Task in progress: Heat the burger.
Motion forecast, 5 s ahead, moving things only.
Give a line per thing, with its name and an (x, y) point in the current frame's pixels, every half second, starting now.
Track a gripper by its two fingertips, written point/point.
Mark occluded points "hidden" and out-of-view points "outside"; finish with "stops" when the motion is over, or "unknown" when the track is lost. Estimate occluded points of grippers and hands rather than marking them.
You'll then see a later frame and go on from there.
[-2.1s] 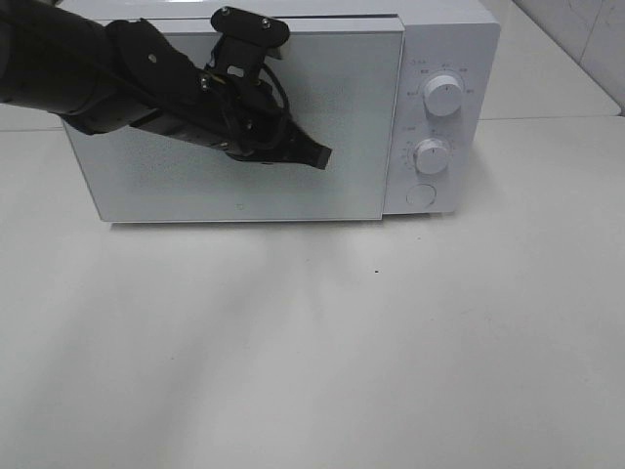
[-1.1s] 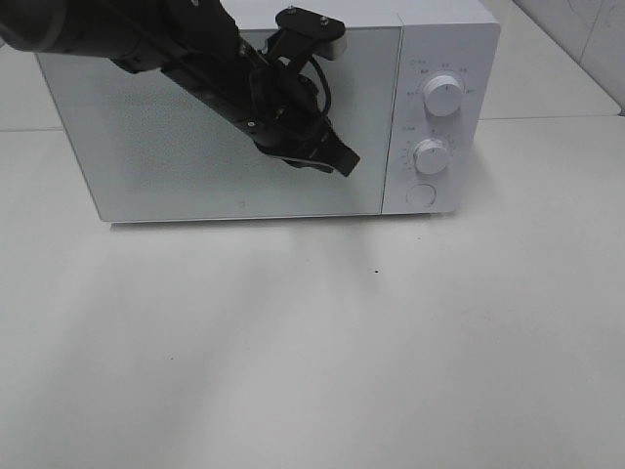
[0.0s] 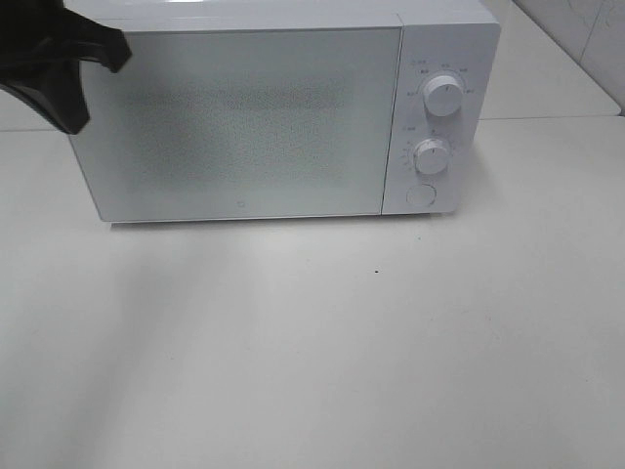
right gripper: outside outside outside outside outside outside outside outside (560, 121)/(565, 110) (491, 128)/(524, 120) (441, 153)/(483, 148)

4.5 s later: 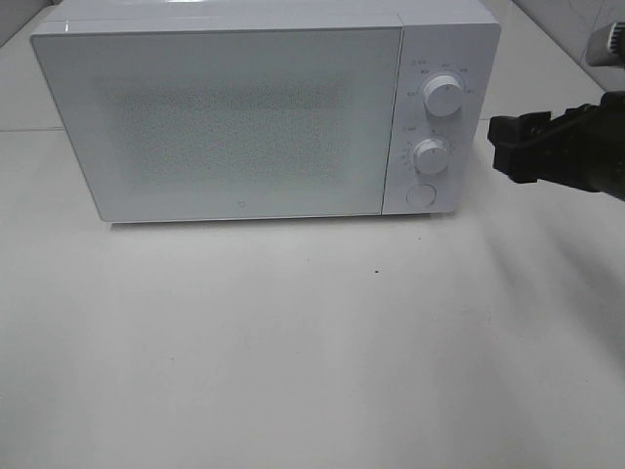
right gripper: (491, 128)/(524, 120) (441, 153)/(483, 148) (403, 164)/(455, 162) (402, 167)/(455, 165) (404, 167)/(455, 165) (406, 162)/(453, 159) (411, 158)/(449, 157) (413, 152)/(448, 160) (424, 141)/(432, 174) (430, 140)/(427, 176) (419, 149)/(423, 200)

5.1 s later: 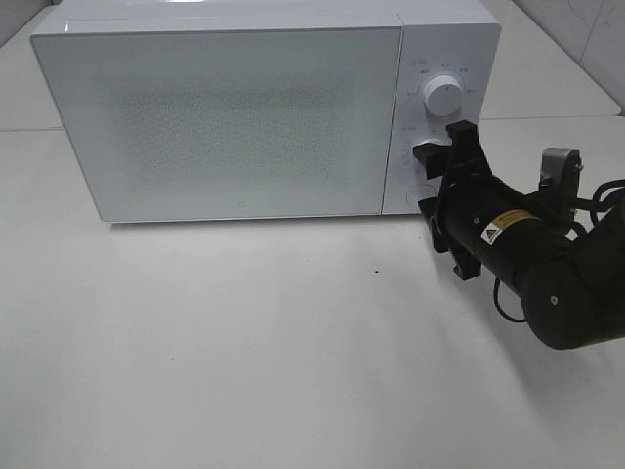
right gripper: (417, 150)/(422, 205) (371, 129)/(396, 177) (413, 145)/(430, 199) (482, 203)/(498, 203) (572, 183)/(582, 179) outside outside outside outside outside outside

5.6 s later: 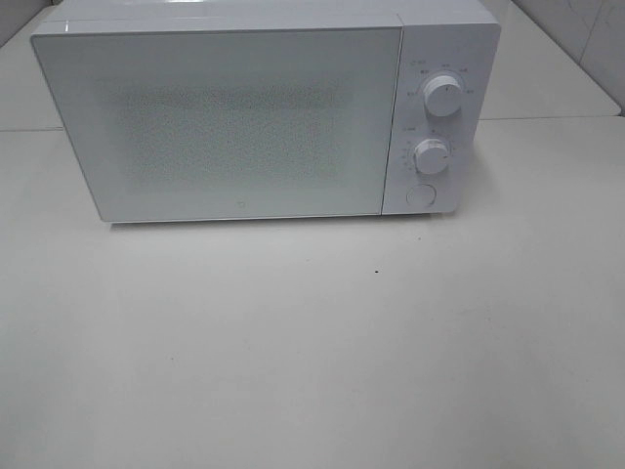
white microwave door: (227, 125) (227, 125) (227, 125) (227, 125) (227, 125) (227, 125) (227, 125) (227, 125) (227, 125) (227, 125) (215, 137)
right gripper: outside outside outside outside (447, 203)/(452, 201) (426, 193)/(431, 197) (409, 195)/(413, 201) (406, 200)/(410, 206) (407, 198)/(411, 203) (408, 193)/(412, 199) (413, 189)/(417, 195)

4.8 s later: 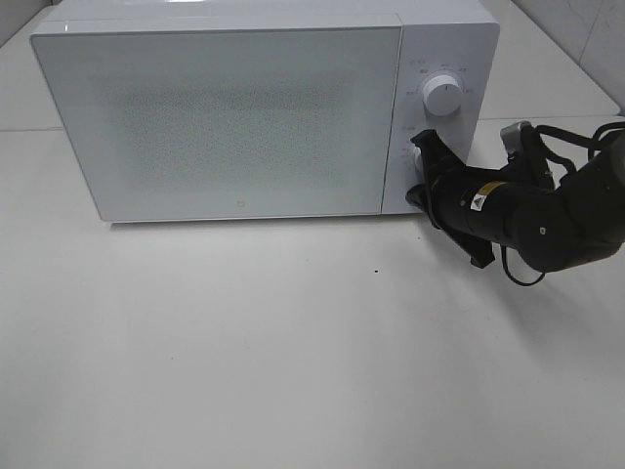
white microwave door: (227, 125) (199, 156) (171, 186) (143, 217) stops
right gripper: (408, 193)/(412, 199) (420, 183)/(424, 189) (432, 173)/(436, 178) (443, 162)/(448, 168) (480, 219)/(486, 221) (516, 276)/(524, 275) (472, 298)/(480, 296) (380, 275)/(411, 272) (298, 191)/(351, 196) (274, 179)/(296, 166) (237, 187)/(256, 161)

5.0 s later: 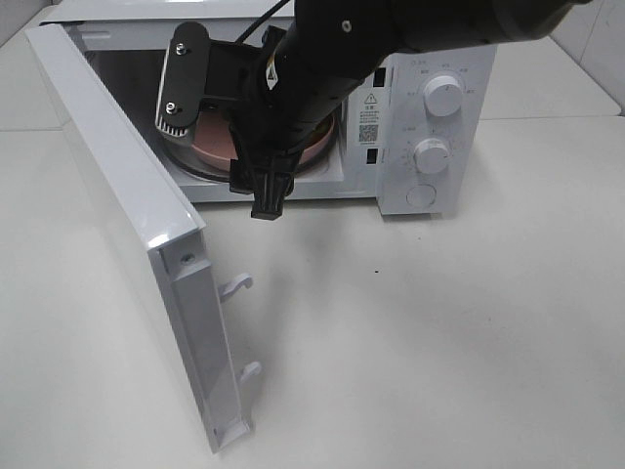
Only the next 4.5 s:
pink plate: (256, 129) (256, 129) (256, 129) (256, 129) (256, 129) (259, 127) (257, 116) (260, 119) (261, 137) (265, 162)
burger: (289, 103) hidden hidden (289, 103) (289, 103) (291, 102) (290, 96) (295, 97) (296, 108) (301, 127)
right gripper: (237, 187)/(256, 161) (244, 192)/(256, 161) (249, 190)/(258, 159) (255, 185)/(262, 156) (258, 187)/(264, 156) (258, 172)/(261, 158) (255, 168)/(257, 157) (258, 165)/(260, 154) (271, 178)/(273, 167) (304, 204)/(306, 193)

